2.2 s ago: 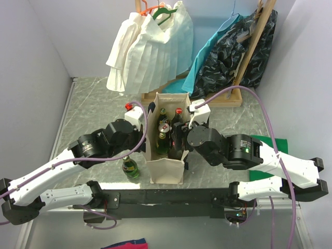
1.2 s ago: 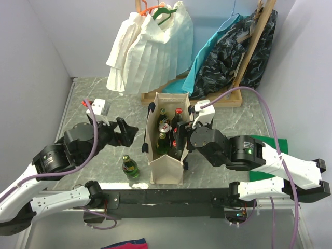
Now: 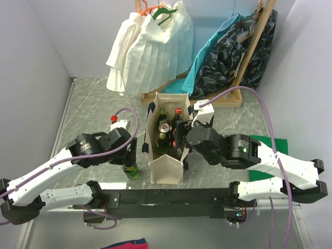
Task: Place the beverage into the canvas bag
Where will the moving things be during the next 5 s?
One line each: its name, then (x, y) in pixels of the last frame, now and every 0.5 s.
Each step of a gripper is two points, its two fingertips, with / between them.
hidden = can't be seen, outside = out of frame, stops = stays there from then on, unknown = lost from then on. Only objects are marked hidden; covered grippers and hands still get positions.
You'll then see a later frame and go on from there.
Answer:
green glass bottle: (130, 168) (130, 168) (130, 168) (131, 167) (131, 166) (131, 160) (131, 154) (125, 145) (123, 138) (123, 132) (127, 128)
robot's left gripper: (117, 158)/(135, 159) (120, 158)/(136, 159) (123, 159)/(135, 160) (124, 159)/(134, 160) (126, 158)/(132, 158) (127, 154)/(132, 154) (125, 147)/(131, 148) (118, 138)/(124, 138) (117, 128)/(124, 128) (118, 121)/(125, 122) (117, 116)/(124, 117)
robot's right gripper: (175, 132)/(194, 128) (175, 132)/(194, 128) (175, 132)/(194, 128) (177, 131)/(196, 127) (177, 131)/(196, 127) (177, 130)/(196, 127) (178, 132)/(195, 129) (183, 140)/(194, 138) (186, 143)/(189, 143) (188, 143)/(188, 143) (191, 144)/(191, 144)

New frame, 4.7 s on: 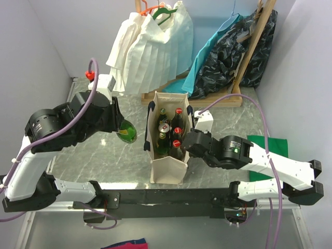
green glass bottle: (123, 129) (131, 127) (139, 125) (145, 130) (150, 138) (155, 145) (156, 148) (157, 150) (158, 151) stops
robot's left gripper: (116, 117)/(123, 118) (122, 113)/(128, 114) (133, 108)/(139, 110) (149, 114)/(155, 117) (150, 121)/(155, 124) (151, 129)/(157, 132) (154, 133)/(159, 135) (156, 137)/(161, 140) (156, 142)/(161, 144) (155, 146)/(161, 149) (156, 148)/(161, 150)

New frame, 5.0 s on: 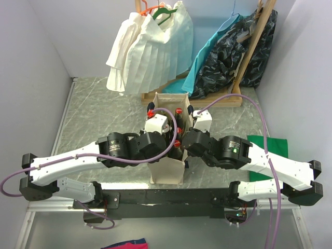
green glass bottle: (159, 154) (159, 155) (160, 156) (160, 157) (160, 158) (160, 159) stops
robot's left gripper: (156, 148)/(161, 150) (156, 149)/(161, 151) (155, 152)/(161, 153) (155, 153)/(160, 155) (155, 152)/(160, 154) (154, 153)/(160, 154) (154, 151)/(164, 153) (154, 151)/(164, 153) (151, 143)/(163, 146) (149, 134)/(161, 137) (143, 128)/(158, 132)
robot's right gripper: (189, 142)/(189, 142) (188, 142)/(188, 142) (188, 142)/(188, 142) (188, 142)/(188, 142) (188, 142)/(188, 142) (188, 142)/(188, 142) (188, 142)/(188, 142) (188, 142)/(188, 142) (188, 142)/(188, 142) (188, 141)/(188, 141) (185, 135)/(189, 134)

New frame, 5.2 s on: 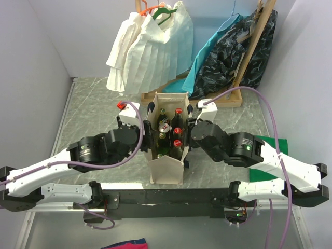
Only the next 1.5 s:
robot's left gripper: (140, 127)/(155, 131) (127, 128)/(148, 132) (119, 129)/(141, 132) (115, 131)/(136, 131)
robot's right gripper: (183, 132)/(191, 130) (180, 132)/(197, 129) (186, 130)/(207, 128) (191, 129)/(212, 129)

